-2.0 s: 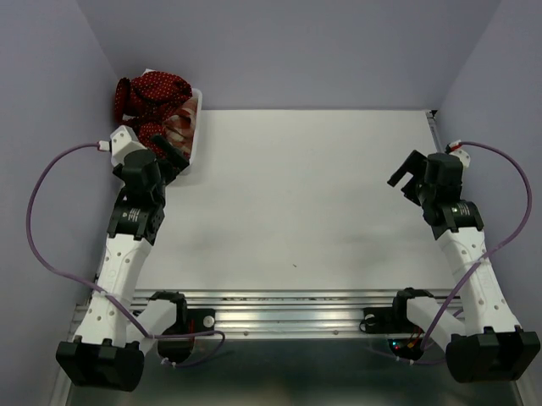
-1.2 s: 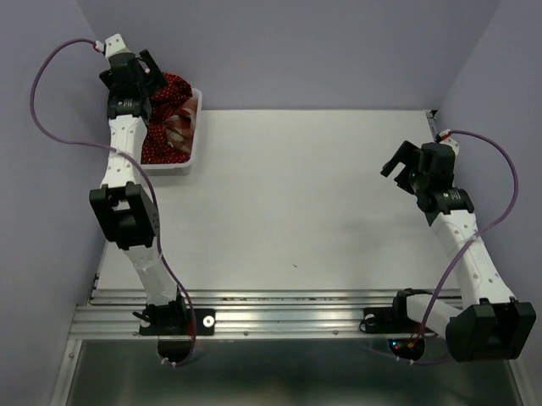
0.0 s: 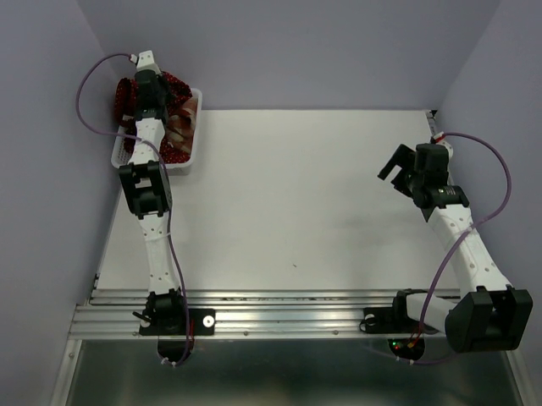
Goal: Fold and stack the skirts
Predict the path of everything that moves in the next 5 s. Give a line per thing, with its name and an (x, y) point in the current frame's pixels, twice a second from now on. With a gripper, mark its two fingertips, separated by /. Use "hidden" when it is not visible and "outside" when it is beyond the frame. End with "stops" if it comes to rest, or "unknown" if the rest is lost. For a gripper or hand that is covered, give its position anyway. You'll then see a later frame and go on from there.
red polka-dot skirt: (153, 101) (152, 84) (165, 74) (222, 118) (285, 206) (283, 221) (283, 224) (289, 222) (308, 218) stops
robot's left gripper: (163, 87)/(164, 87) (153, 63)/(153, 63) outside (208, 9)/(208, 9) (260, 126)/(270, 125) (230, 175)/(254, 166) (215, 185)/(240, 175) (219, 194)/(243, 184) (220, 198)/(244, 188) (215, 197)/(239, 187) (214, 198)/(237, 188)
robot's right gripper: (384, 170)/(409, 186) (383, 171)/(407, 187) (381, 170)/(406, 185) (390, 171)/(416, 187) (400, 175)/(427, 193) (332, 209)/(357, 210) (297, 262)/(321, 256) (317, 234)/(342, 239) (354, 181)/(381, 188) (281, 203)/(310, 205) (267, 218)/(293, 224)

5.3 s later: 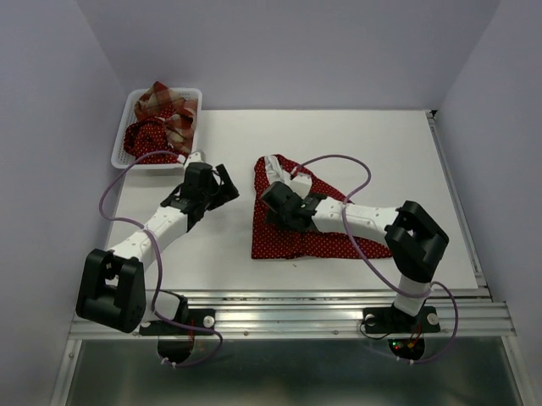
red polka-dot skirt: (308, 218) (308, 218) (311, 224) (315, 228) (319, 232) (322, 234) (322, 235) (315, 224) (304, 164) (297, 118) (299, 84)
robot's left gripper: (213, 201)/(236, 190) (212, 199)/(236, 189) (226, 199)/(249, 191) (238, 201)/(260, 195) (252, 197)/(275, 195) (254, 184)/(278, 182) (263, 188)/(273, 188) (250, 162)/(250, 162) (221, 88)/(221, 88) (228, 72)/(228, 72) (230, 41)/(230, 41)
robot's right gripper: (272, 216)/(289, 221) (286, 219)/(286, 219) (310, 212)/(310, 212) (349, 231)/(349, 231) (349, 232)/(349, 232) (348, 231)/(348, 231) (348, 231)/(348, 231) (362, 202)/(362, 202) (384, 115)/(384, 115) (377, 99)/(377, 99) (381, 50)/(381, 50)

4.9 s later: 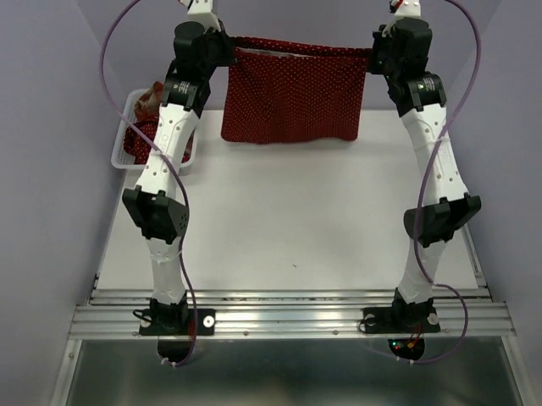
red polka-dot skirt: (296, 91) (307, 126) (310, 194) (312, 200) (312, 200) (309, 196) (307, 192) (303, 193) (297, 196) (291, 198) (292, 196)
robot's left gripper: (230, 39)/(230, 39) (246, 134)/(246, 134) (221, 183)/(245, 178) (246, 177)/(269, 173) (252, 185)/(275, 181) (240, 189)/(264, 185) (214, 163)/(237, 153) (219, 178)/(238, 171) (234, 175)/(234, 175) (219, 165)/(219, 165) (234, 130)/(234, 130)
robot's right gripper: (376, 50)/(376, 50) (374, 143)/(376, 143) (369, 190)/(398, 200) (345, 203)/(370, 213) (340, 218)/(365, 226) (341, 205)/(367, 210) (269, 222)/(295, 207) (261, 253)/(278, 237) (276, 253)/(278, 252) (259, 261)/(259, 261) (269, 239)/(269, 239)

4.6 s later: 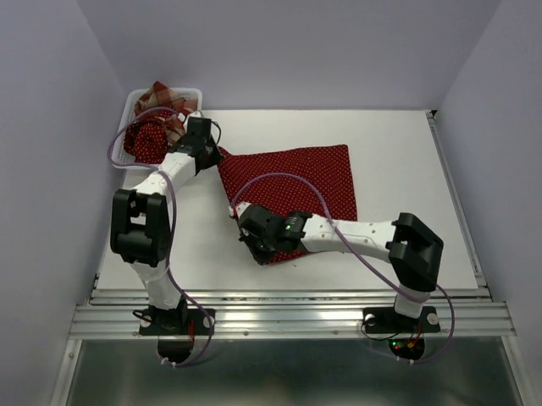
red polka-dot skirt: (290, 199) (293, 195) (297, 193) (303, 196) (303, 198) (304, 197) (305, 198) (306, 199) (306, 198) (301, 196) (293, 188)
robot's left gripper: (216, 159)/(216, 159) (240, 125)/(240, 125) (287, 115)/(287, 115) (321, 129)/(321, 129) (325, 142)/(325, 142) (329, 149)/(329, 149) (323, 142)/(345, 145) (312, 104)/(337, 107) (290, 155)/(312, 156) (270, 163)/(292, 162) (242, 197)/(265, 189)
robot's right gripper: (255, 260)/(255, 260) (275, 234)/(275, 234) (302, 228)/(302, 228) (315, 239)/(315, 239) (325, 244)/(325, 244) (326, 247)/(326, 247) (319, 232)/(343, 235) (300, 235)/(324, 235) (292, 255)/(316, 253) (303, 245)/(328, 246) (319, 215)/(343, 215)

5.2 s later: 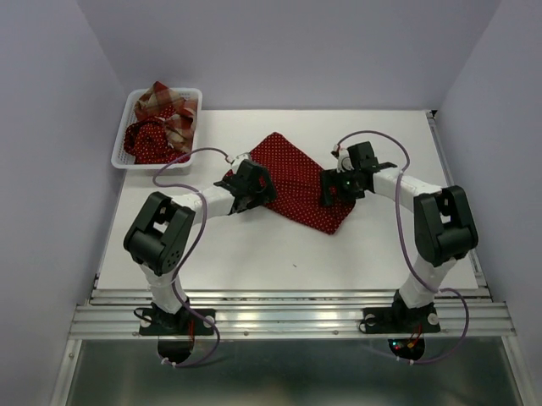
red polka-dot skirt: (292, 183) (305, 171) (302, 170) (302, 170) (302, 170) (302, 176) (304, 189) (309, 197) (313, 198) (309, 196) (298, 198)
robot's left gripper: (251, 204)/(274, 195) (257, 198)/(280, 189) (246, 174)/(271, 166) (237, 159)/(262, 155) (244, 168)/(264, 165) (252, 170)/(253, 170) (254, 199)/(254, 199) (254, 185)/(262, 184) (300, 181)/(300, 181) (313, 194)/(313, 194) (312, 200)/(312, 200)
robot's right gripper: (319, 204)/(341, 199) (334, 173)/(353, 166) (350, 156)/(374, 153) (350, 164)/(374, 168) (347, 178)/(369, 182) (353, 182)/(355, 183) (361, 197)/(361, 197) (367, 197)/(368, 197) (369, 189)/(369, 189) (348, 178)/(348, 178) (323, 177)/(324, 177)

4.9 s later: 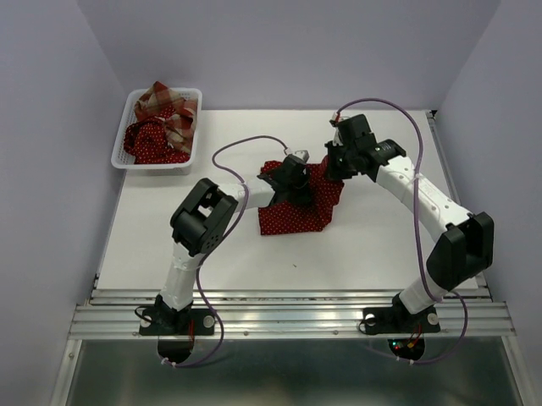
red polka-dot skirt: (299, 197) (296, 200) (296, 199) (294, 199) (291, 201) (289, 202) stops
robot's left gripper: (311, 200)/(311, 200) (309, 201)/(309, 201) (277, 187)/(277, 187) (270, 199)/(270, 199) (271, 198)/(271, 198) (272, 199)/(272, 199) (265, 200)/(265, 200) (241, 185)/(260, 179) (277, 187)/(300, 187) (275, 207)/(297, 209) (265, 212)/(288, 212)
robot's right gripper: (326, 176)/(327, 176) (318, 182)/(318, 182) (322, 182)/(322, 182) (310, 180)/(310, 180) (286, 189)/(286, 188) (274, 198)/(274, 198) (259, 193)/(271, 191) (267, 170)/(295, 165) (298, 160)/(324, 162) (278, 178)/(299, 180) (276, 182)/(297, 185)

